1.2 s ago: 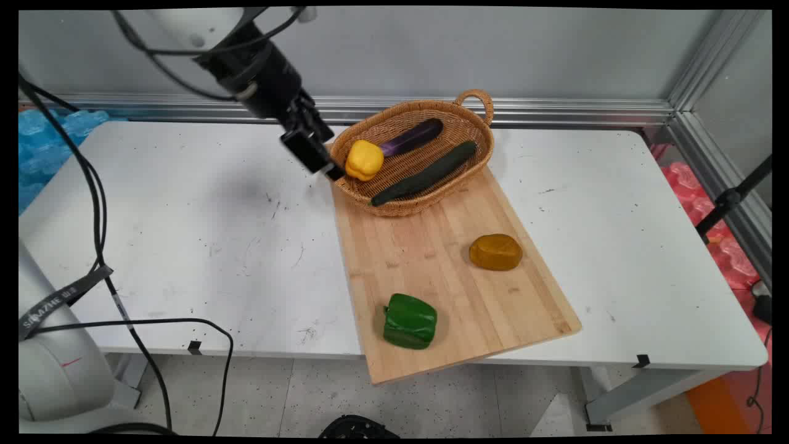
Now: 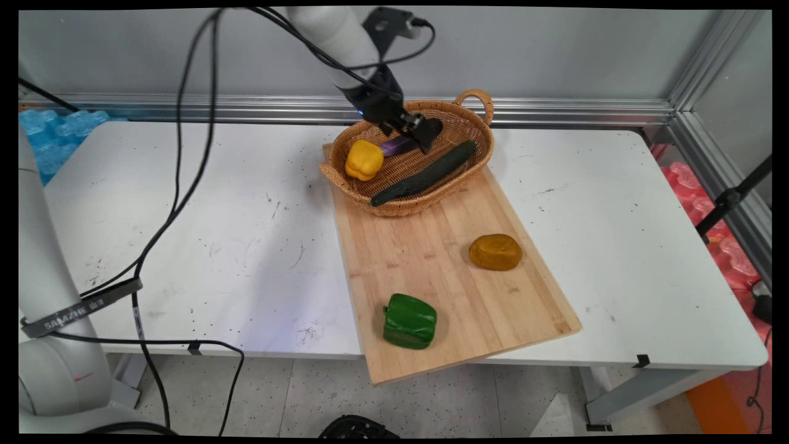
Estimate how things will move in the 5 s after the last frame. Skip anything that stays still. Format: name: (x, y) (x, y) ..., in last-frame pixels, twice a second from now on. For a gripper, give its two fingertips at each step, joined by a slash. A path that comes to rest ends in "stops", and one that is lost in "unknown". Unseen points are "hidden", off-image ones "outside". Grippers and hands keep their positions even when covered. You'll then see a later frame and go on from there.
dark green cucumber: (428, 175) (428, 175) (428, 175) (424, 171) (415, 155) (411, 144) (411, 153) (415, 187) (418, 221) (424, 250) (431, 268)
black robot gripper: (427, 152)/(419, 133) (442, 168)/(431, 151) (448, 177)/(435, 159) (443, 172)/(433, 158) (435, 156)/(425, 142) (430, 151)/(422, 134) (431, 164)/(423, 144) (423, 197)/(423, 178) (416, 231)/(423, 212) (416, 260)/(427, 241) (424, 279)/(434, 259)

